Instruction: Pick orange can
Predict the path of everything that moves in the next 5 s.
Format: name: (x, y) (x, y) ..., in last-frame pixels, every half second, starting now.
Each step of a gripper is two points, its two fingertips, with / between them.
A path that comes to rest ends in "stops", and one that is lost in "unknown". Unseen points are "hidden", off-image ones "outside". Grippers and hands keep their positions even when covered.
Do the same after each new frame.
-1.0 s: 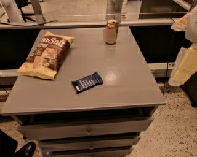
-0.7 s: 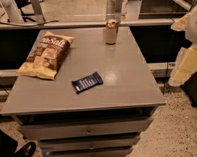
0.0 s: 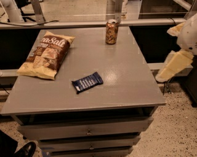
robot gripper with yellow fingers: (158, 79)/(168, 32) (145, 67)/(162, 30) (135, 56)/(158, 29) (130, 50)/(154, 28) (129, 49)/(154, 28) (122, 42)/(146, 25) (111, 36)/(133, 23) (107, 36)/(126, 24) (102, 36)/(119, 24) (103, 35)/(115, 26) (105, 33)/(111, 28)

